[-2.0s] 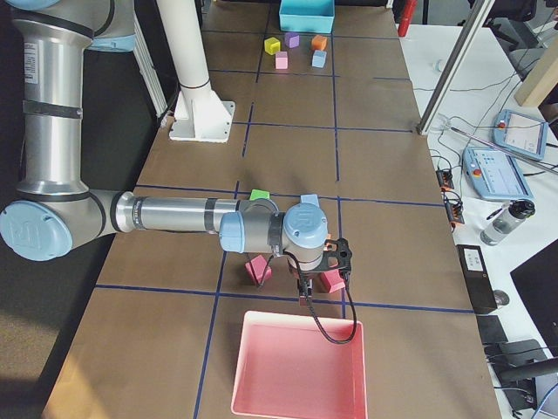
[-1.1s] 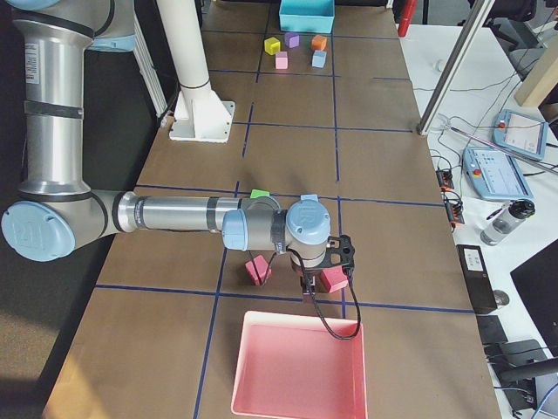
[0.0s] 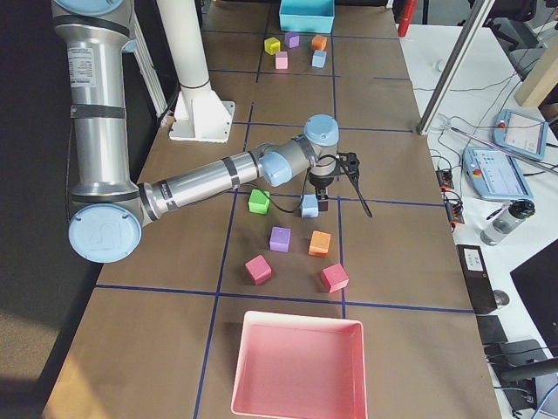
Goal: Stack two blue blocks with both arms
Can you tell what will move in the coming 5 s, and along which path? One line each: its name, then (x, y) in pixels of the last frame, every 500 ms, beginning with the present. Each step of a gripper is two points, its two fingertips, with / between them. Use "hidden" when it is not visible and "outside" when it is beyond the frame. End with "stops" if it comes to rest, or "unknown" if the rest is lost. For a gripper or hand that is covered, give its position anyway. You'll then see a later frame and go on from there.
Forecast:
light blue block: (310, 206) (310, 206) (310, 206) (310, 206) (311, 197) (317, 171) (322, 146) (320, 131) (317, 118) stops
robot's right gripper: (319, 187)/(322, 211) (310, 183)/(313, 204) (309, 190)/(313, 210) (305, 197)/(310, 216) (305, 202)/(308, 215) (311, 189)/(314, 201) (319, 144)/(321, 155) (316, 113)/(317, 121) (313, 110)/(312, 117) (310, 113)/(310, 121) (308, 117)/(308, 125)

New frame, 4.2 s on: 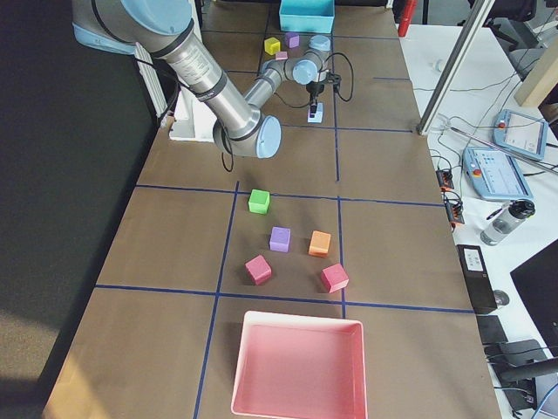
robot's left gripper: outside outside outside outside outside outside (317, 10)/(313, 18) (322, 36)/(319, 44) (321, 47)/(318, 55) (320, 54)/(317, 62) (319, 58)/(317, 64)
robot's right gripper: (311, 111)/(311, 118) (309, 116)/(309, 123) (308, 115)/(308, 125) (313, 109)/(313, 121) (317, 89)/(316, 102) (335, 95)/(334, 110) (353, 138)/(360, 158) (348, 178)/(357, 202) (341, 194)/(350, 220) (339, 198)/(348, 224) (339, 198)/(348, 224)

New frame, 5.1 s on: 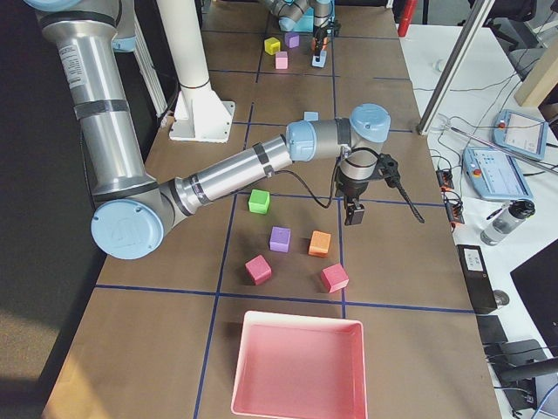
light blue block: (319, 59) (320, 54) (320, 56) (316, 77) (317, 96) (316, 103) (315, 106) stops
robot's left gripper: (319, 58)/(317, 63) (320, 50)/(319, 56) (320, 54)/(319, 60) (315, 74)/(315, 80) (316, 96)/(316, 102) (313, 105)/(313, 111) (312, 108)/(312, 115) (312, 108)/(312, 115) (312, 103)/(313, 115) (314, 94)/(315, 105) (318, 64)/(318, 75)
robot's right gripper: (339, 198)/(348, 224) (334, 205)/(342, 232) (317, 223)/(322, 252) (300, 242)/(305, 272) (292, 250)/(297, 281) (292, 250)/(296, 280) (293, 250)/(297, 280) (294, 249)/(298, 279) (295, 248)/(299, 278) (295, 248)/(299, 279) (291, 256)/(293, 287)

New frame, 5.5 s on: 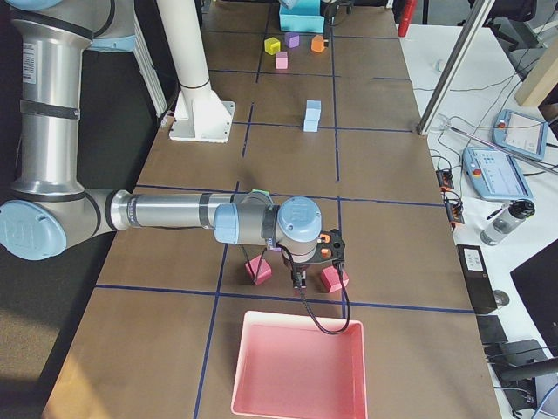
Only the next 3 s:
robot's left gripper: (329, 33)/(327, 43) (332, 3)/(329, 13) outside outside outside stops

